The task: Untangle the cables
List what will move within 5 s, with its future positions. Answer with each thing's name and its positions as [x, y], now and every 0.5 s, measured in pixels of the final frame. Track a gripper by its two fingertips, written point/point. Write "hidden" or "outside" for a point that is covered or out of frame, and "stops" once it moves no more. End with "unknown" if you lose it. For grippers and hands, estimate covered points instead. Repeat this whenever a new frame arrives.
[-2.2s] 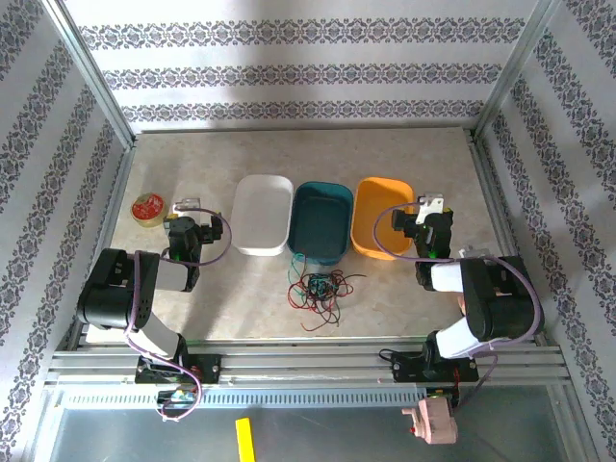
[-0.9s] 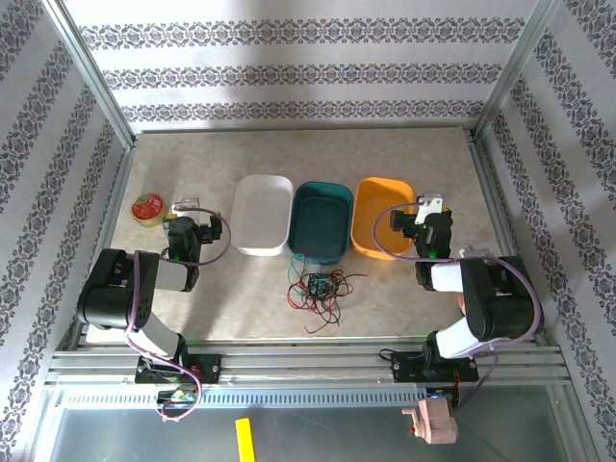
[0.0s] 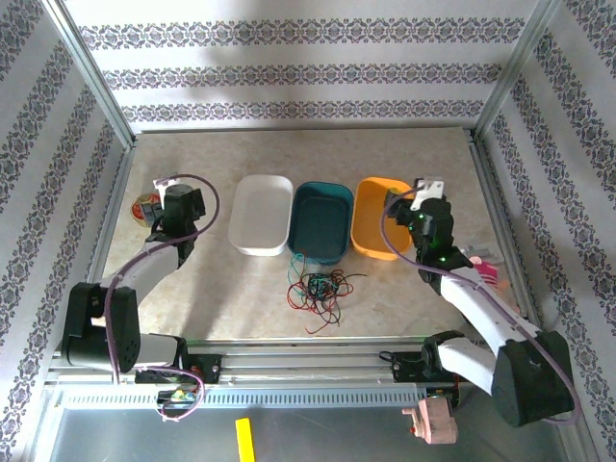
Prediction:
green cable: [316, 284] [316, 284] [316, 284] [316, 284] [316, 284] [316, 283] [317, 282] [317, 281] [320, 272] [335, 251] [338, 246]
black cable: [325, 294] [325, 294] [325, 294] [325, 294] [326, 295] [326, 295] [327, 295] [327, 295] [331, 295] [338, 295] [340, 295]
robot's left gripper: [153, 203]/[188, 194] [229, 213]/[265, 217] [256, 235]/[290, 247] [266, 246]/[298, 262] [270, 251]/[302, 268] [272, 256]/[302, 274] [282, 257]/[311, 276] [288, 262]/[314, 280] [299, 275]/[306, 280] [299, 277]/[299, 277] [294, 271]/[296, 273]
robot's right gripper: [394, 190]/[424, 192] [319, 242]/[345, 231] [307, 260]/[331, 246] [312, 265]/[335, 250] [315, 273]/[337, 257] [315, 280]/[336, 263] [324, 279]/[341, 266] [324, 285]/[335, 277] [327, 272]/[327, 272] [351, 249]/[351, 249] [372, 240]/[372, 240]

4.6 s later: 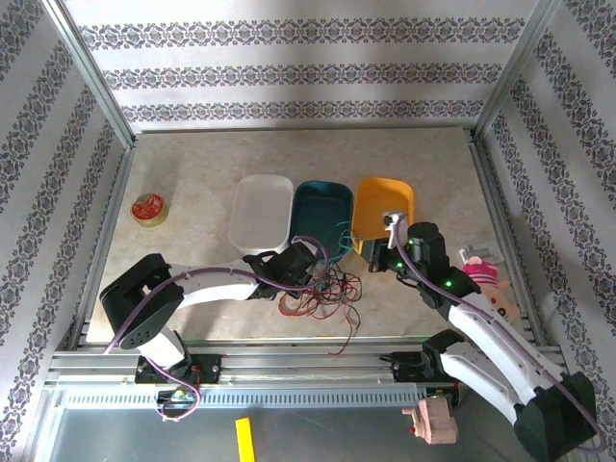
green cable: [339, 246] [338, 245] [337, 244] [336, 244] [342, 239] [359, 234] [365, 231] [371, 229] [382, 225] [385, 216] [380, 214]
black cable: [318, 286] [318, 286] [318, 286] [318, 286] [318, 286] [318, 286] [318, 286] [315, 284] [310, 281] [301, 281] [293, 284]
robot's left gripper: [298, 276]/[298, 276] [294, 268]/[300, 272] [301, 244]/[323, 261] [325, 238]/[343, 256] [334, 249]/[337, 252] [323, 254]/[323, 254] [327, 254]/[336, 263] [340, 268]/[340, 268] [339, 251]/[339, 251] [295, 242]/[295, 242] [278, 267]/[278, 267]
robot's right gripper: [360, 243]/[360, 243] [369, 243]/[369, 243] [359, 247]/[359, 247] [354, 240]/[354, 240] [361, 232]/[361, 232] [383, 232]/[383, 232] [380, 232]/[380, 232] [380, 231]/[380, 231] [392, 233]/[392, 233] [405, 226]/[405, 226] [378, 216]/[395, 225]

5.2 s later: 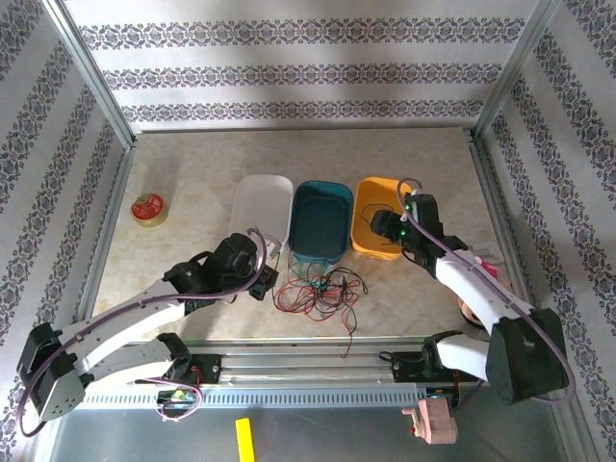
green cable: [316, 274] [316, 274] [316, 274] [316, 275] [317, 275] [320, 275] [322, 274] [322, 269] [319, 259] [308, 270] [308, 272]
robot's left gripper: [276, 274]/[276, 274] [271, 284]/[282, 290] [273, 270]/[287, 278] [278, 260]/[293, 269] [305, 280]/[315, 292] [314, 279]/[320, 287] [316, 284]/[316, 284] [321, 266]/[321, 266] [308, 252]/[308, 252] [298, 275]/[298, 275] [297, 279]/[297, 279]
robot's right gripper: [376, 220]/[396, 228] [324, 276]/[341, 268] [306, 287]/[316, 278] [313, 287]/[321, 281] [325, 288]/[332, 284] [330, 283]/[338, 281] [334, 281]/[341, 279] [328, 285]/[342, 281] [339, 286]/[340, 286] [330, 276]/[344, 271] [317, 285]/[329, 279]

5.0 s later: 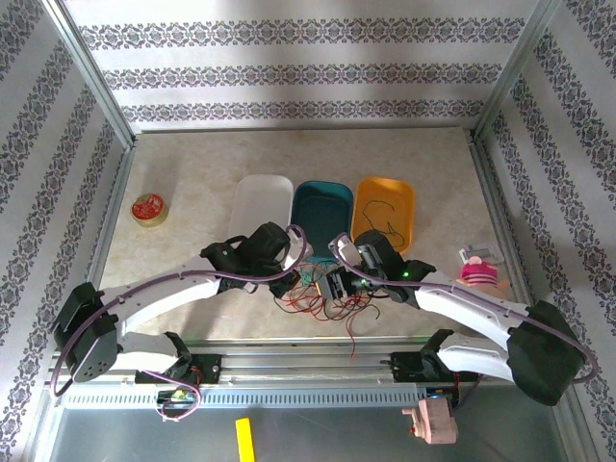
green cable: [308, 272] [308, 265] [311, 252] [320, 240] [329, 237] [365, 209] [386, 206] [392, 216] stops
robot's left gripper: [297, 279]/[297, 279] [301, 267]/[301, 267] [309, 252]/[309, 252] [310, 247]/[310, 247] [304, 236]/[304, 236] [333, 203]/[333, 203] [373, 199]/[377, 200] [338, 199]/[362, 207] [273, 241]/[297, 247] [280, 258]/[295, 262] [292, 258]/[300, 260]
robot's right gripper: [317, 285]/[329, 279] [312, 273]/[322, 267] [317, 254]/[323, 251] [329, 244]/[329, 244] [349, 241]/[349, 241] [381, 225]/[398, 228] [407, 236]/[424, 243] [375, 253]/[392, 255] [324, 276]/[337, 270] [320, 272]/[332, 266] [329, 267]/[340, 264]

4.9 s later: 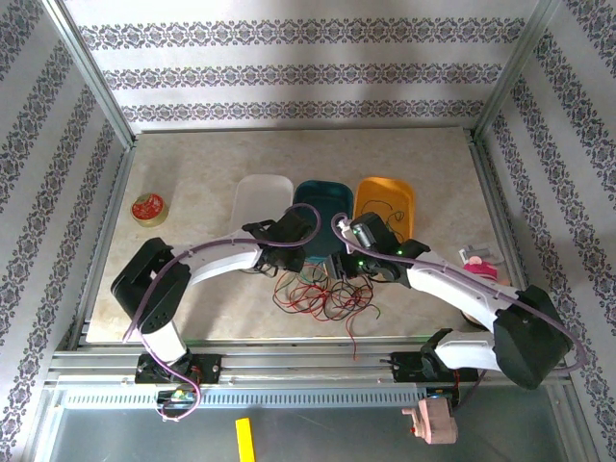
teal tray: [321, 220] [326, 206] [328, 199] stops
green cable: [311, 271] [315, 268] [317, 264] [317, 261] [317, 259] [317, 258] [321, 257] [330, 240] [353, 225] [364, 222] [370, 223]
black cable: [346, 286] [347, 285] [347, 283] [347, 282] [347, 282] [347, 282] [347, 281] [348, 278] [353, 274] stops
black cable: [348, 296] [348, 295] [348, 294] [348, 294] [348, 294] [348, 294] [349, 293] [355, 289] [361, 286] stops
black cable: [282, 276] [286, 269] [289, 265] stops
robot's left gripper: [289, 260]/[297, 262] [305, 246]/[313, 248] [300, 240]/[308, 243] [280, 249]/[288, 251] [280, 255]/[287, 257] [282, 262]/[289, 264] [283, 264]/[288, 266] [285, 267]/[285, 267] [283, 270]/[283, 270] [301, 252]/[316, 261] [341, 258]/[353, 270]
robot's right gripper: [328, 266]/[340, 263] [332, 262]/[343, 261] [317, 256]/[329, 254] [314, 258]/[324, 256] [310, 249]/[321, 248] [313, 247]/[324, 247] [320, 251]/[320, 251] [327, 235]/[327, 235] [359, 219]/[359, 219] [367, 223]/[367, 223] [371, 221]/[371, 221]

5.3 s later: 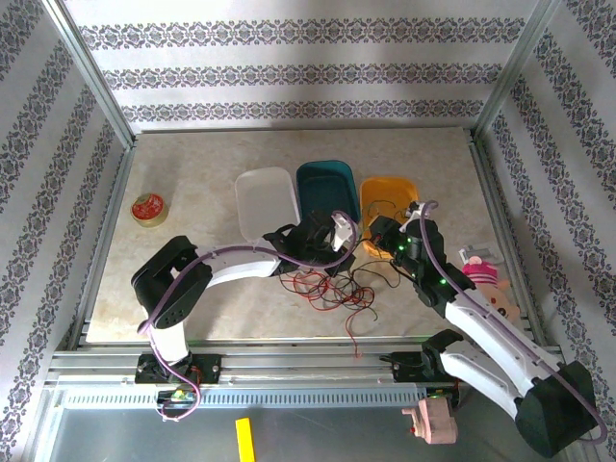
green cable: [374, 225] [389, 225] [392, 220] [382, 215] stops
black cable: [356, 268] [345, 269] [336, 268] [338, 245] [342, 188] [337, 115] [332, 142] [328, 169] [324, 191] stops
robot's left gripper: [353, 259]/[354, 260] [329, 268]/[329, 268] [316, 260]/[316, 260] [324, 236]/[324, 236] [334, 181]/[334, 181] [327, 95]/[327, 95] [327, 103]/[327, 103] [322, 162]/[322, 162] [316, 185]/[339, 186] [326, 218]/[355, 234] [316, 255]/[341, 275]
robot's right gripper: [373, 220]/[373, 220] [406, 221]/[406, 221] [394, 201]/[397, 204] [380, 198]/[391, 204] [389, 220]/[402, 226] [392, 224]/[405, 230] [393, 225]/[405, 230] [392, 225]/[404, 230] [383, 236]/[395, 239] [384, 263]/[398, 269] [382, 269]/[382, 269]

